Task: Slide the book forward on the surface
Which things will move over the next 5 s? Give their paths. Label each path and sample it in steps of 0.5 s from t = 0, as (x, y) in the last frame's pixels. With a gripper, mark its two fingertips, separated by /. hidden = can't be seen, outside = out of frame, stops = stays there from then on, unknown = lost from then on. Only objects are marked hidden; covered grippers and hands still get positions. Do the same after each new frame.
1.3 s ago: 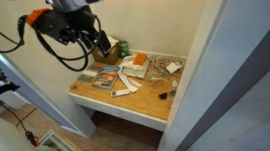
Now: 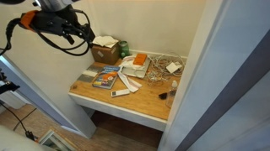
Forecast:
gripper: (92, 46)/(75, 43) (88, 47)/(72, 45) (99, 51)/(86, 48) (103, 52)/(91, 49) (103, 52)/(91, 49) (107, 52)/(96, 50) (112, 57)/(103, 55) (113, 58)/(105, 57) (114, 62)/(106, 60) (115, 64)/(107, 63) (116, 65)/(107, 65)

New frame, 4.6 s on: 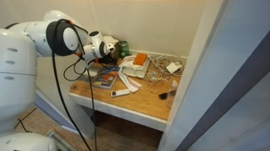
blue and orange book: (107, 77) (107, 77) (106, 78) (104, 80) (102, 82) (101, 84) (100, 86) stops
gripper: (115, 65)/(107, 64) (116, 65)/(107, 65) (116, 67)/(108, 66) (115, 70)/(107, 69) (113, 73)/(105, 71) (112, 75)/(105, 72) (111, 76)/(104, 73) (109, 76)/(102, 72) (109, 76)/(102, 73) (111, 70)/(104, 66) (114, 59)/(105, 57)

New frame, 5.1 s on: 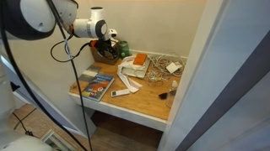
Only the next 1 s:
gripper: (115, 58)/(105, 56) (116, 52)/(104, 51) (115, 51)/(102, 50)

